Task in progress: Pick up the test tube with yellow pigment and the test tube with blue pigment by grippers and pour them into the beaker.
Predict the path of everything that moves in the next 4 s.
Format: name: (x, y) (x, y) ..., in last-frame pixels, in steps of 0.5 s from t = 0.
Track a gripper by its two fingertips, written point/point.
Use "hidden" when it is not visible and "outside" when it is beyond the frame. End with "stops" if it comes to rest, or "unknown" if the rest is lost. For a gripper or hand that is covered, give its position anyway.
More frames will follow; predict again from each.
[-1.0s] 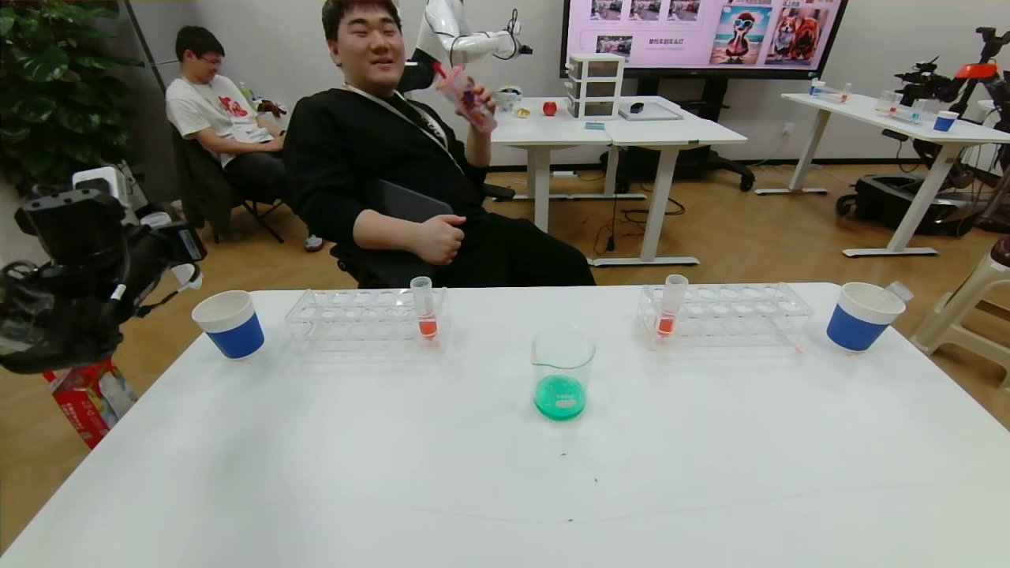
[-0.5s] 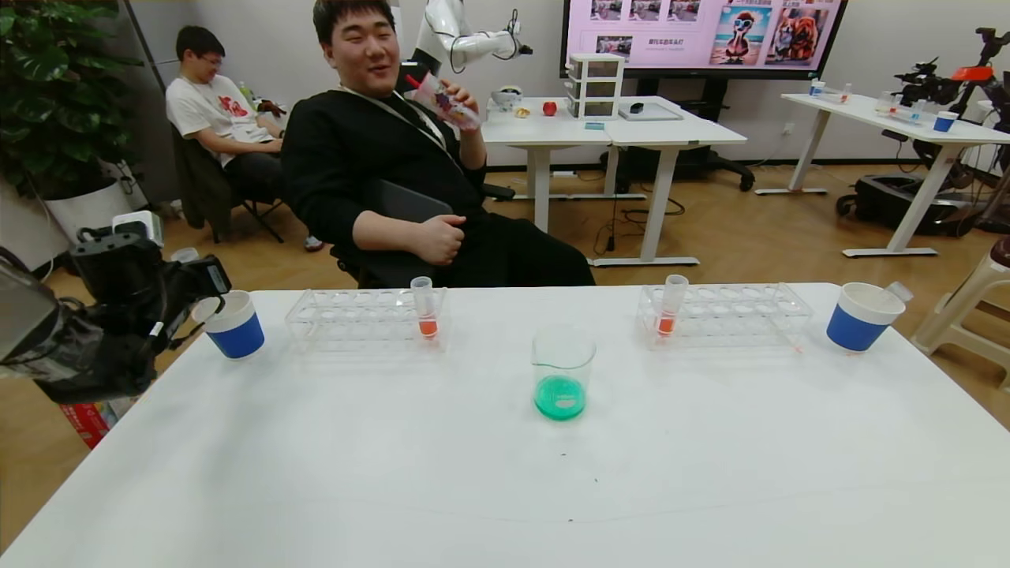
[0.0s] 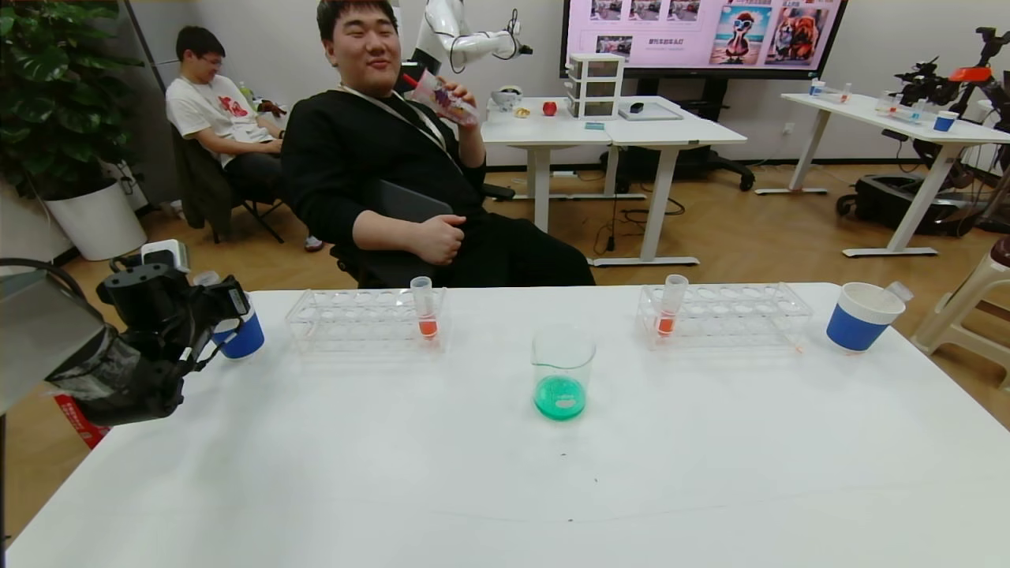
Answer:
left gripper: (213, 300)/(241, 295) (189, 287)/(257, 275) (226, 238)/(295, 229) (172, 182)/(244, 170) (118, 126)/(193, 112) (17, 87)/(90, 65) outside outside outside

